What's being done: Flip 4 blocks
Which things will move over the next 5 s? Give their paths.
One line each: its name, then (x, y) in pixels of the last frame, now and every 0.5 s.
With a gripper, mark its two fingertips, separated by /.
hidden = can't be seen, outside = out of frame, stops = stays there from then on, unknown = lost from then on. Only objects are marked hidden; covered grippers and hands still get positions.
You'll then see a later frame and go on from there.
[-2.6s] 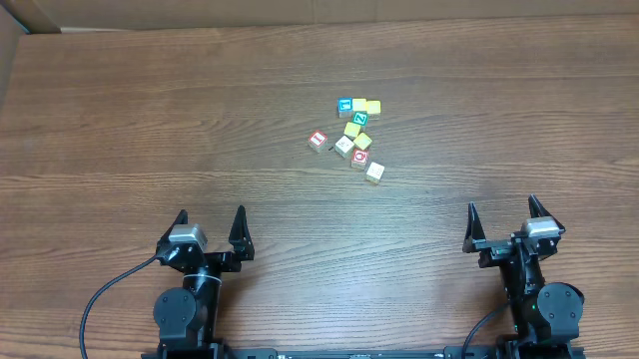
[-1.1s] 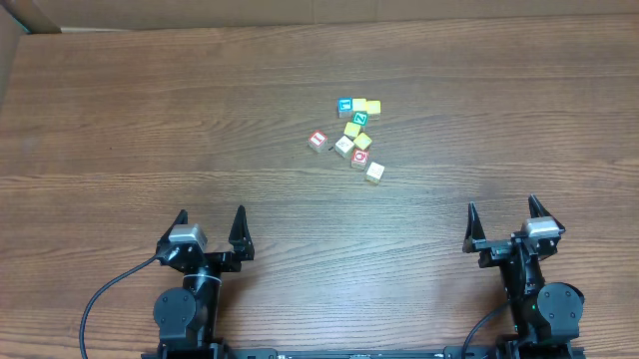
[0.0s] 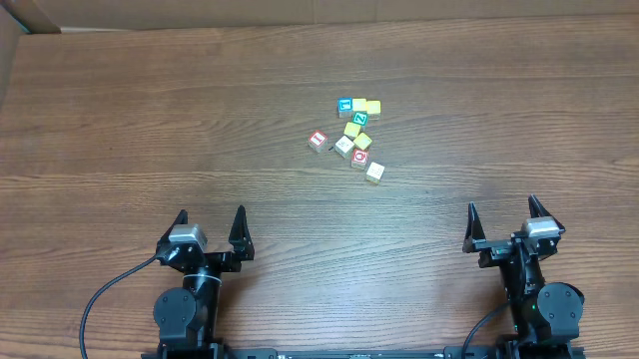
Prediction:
robot's left gripper: (189, 212)/(239, 209) (189, 212)/(238, 209) (185, 212)/(235, 208) (178, 214)/(231, 209) (176, 180)/(233, 178) (197, 157)/(248, 153) (228, 167)/(228, 167) (208, 180)/(247, 166) (230, 176)/(239, 172) (224, 184)/(237, 179) (229, 185)/(233, 183)

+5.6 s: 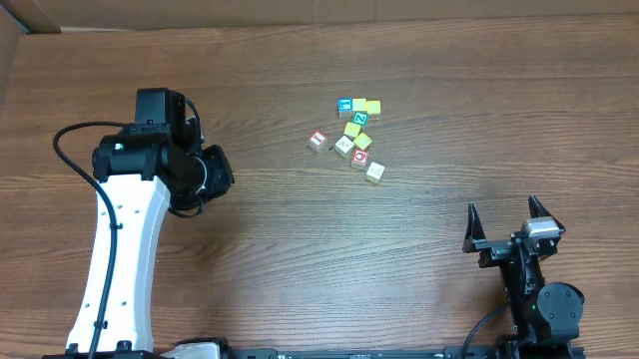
robot's left gripper: (225, 186)/(225, 186) (212, 192)/(213, 192) (212, 186)/(212, 186) (234, 180)/(234, 180) (256, 179)/(256, 179) (259, 159)/(259, 159) (260, 143)/(260, 143) (262, 138)/(283, 133) (200, 141)/(245, 123) (192, 144)/(237, 125) (192, 144)/(237, 125)

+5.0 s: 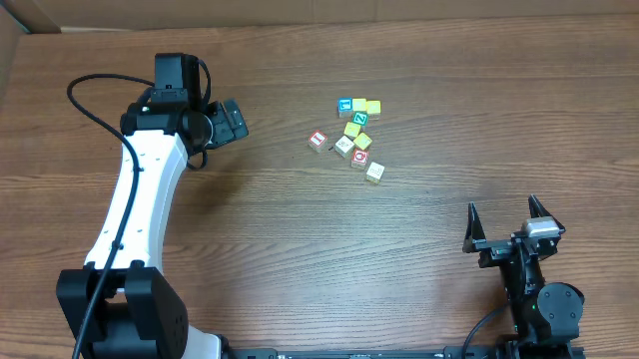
cream wooden block: (374, 174) (374, 174) (374, 174) (374, 174) (374, 174) (374, 174) (374, 174) (379, 177) (384, 182) (385, 184) (383, 192)
robot's right gripper: (472, 205)/(528, 198) (482, 201)/(540, 199) (474, 202)/(526, 199) (477, 185)/(529, 185) (465, 125)/(517, 134) (411, 148)/(437, 150) (374, 159)/(402, 158) (373, 164)/(394, 168) (377, 174)/(398, 179) (379, 179)/(395, 183) (377, 189)/(392, 192)

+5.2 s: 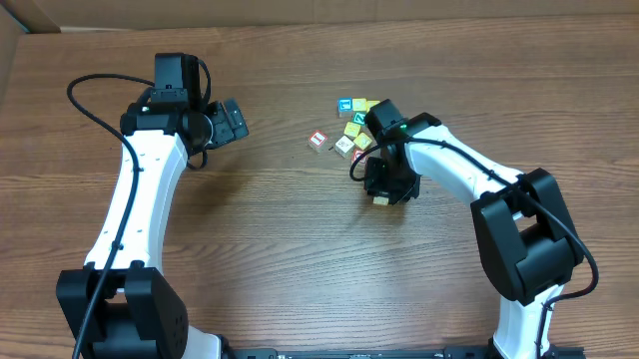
cream wooden block: (381, 196) (377, 213) (373, 230) (368, 240) stops
robot's right gripper: (374, 195)/(388, 197) (367, 217)/(381, 217) (366, 235)/(379, 235) (363, 242)/(377, 241) (353, 239)/(382, 237) (348, 151)/(376, 156) (395, 214)/(395, 214) (390, 245)/(390, 245) (388, 253)/(388, 253) stops

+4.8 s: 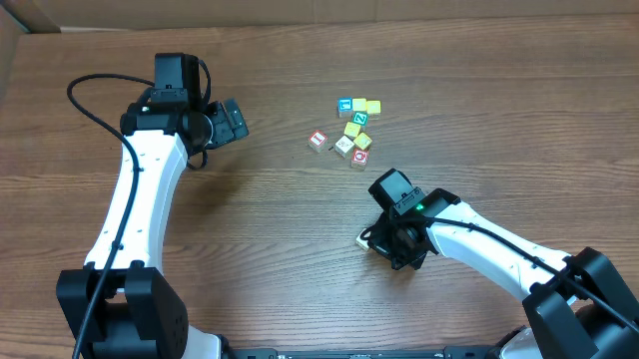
robot's right gripper: (384, 253)/(384, 253) (383, 254)/(383, 254) (375, 246)/(375, 246) (382, 236)/(382, 236) (379, 235)/(379, 235) (376, 230)/(376, 230) (374, 228)/(374, 228) (386, 199)/(404, 207) (368, 133)/(408, 145) (343, 138)/(382, 145) (343, 140)/(380, 147)

